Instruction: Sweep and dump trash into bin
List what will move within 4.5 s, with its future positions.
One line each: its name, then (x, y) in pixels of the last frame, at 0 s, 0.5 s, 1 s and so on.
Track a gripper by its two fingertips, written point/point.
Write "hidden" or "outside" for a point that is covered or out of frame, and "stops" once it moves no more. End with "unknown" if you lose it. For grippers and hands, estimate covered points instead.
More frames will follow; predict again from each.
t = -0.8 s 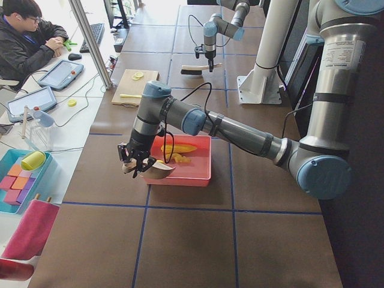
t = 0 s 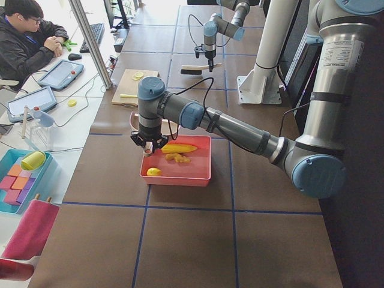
beige dustpan: (148, 127) (159, 118) (170, 108) (178, 101) (184, 97) (190, 93) (191, 95) (193, 96) stops
robot's left gripper: (147, 147)/(155, 148) (160, 126)/(167, 126) (177, 121)/(183, 120) (186, 117)/(191, 116) (190, 110)/(195, 110) (191, 109)/(196, 109) (192, 110)/(197, 110) (194, 109)/(199, 109) (194, 109)/(200, 109) (188, 104)/(203, 105)

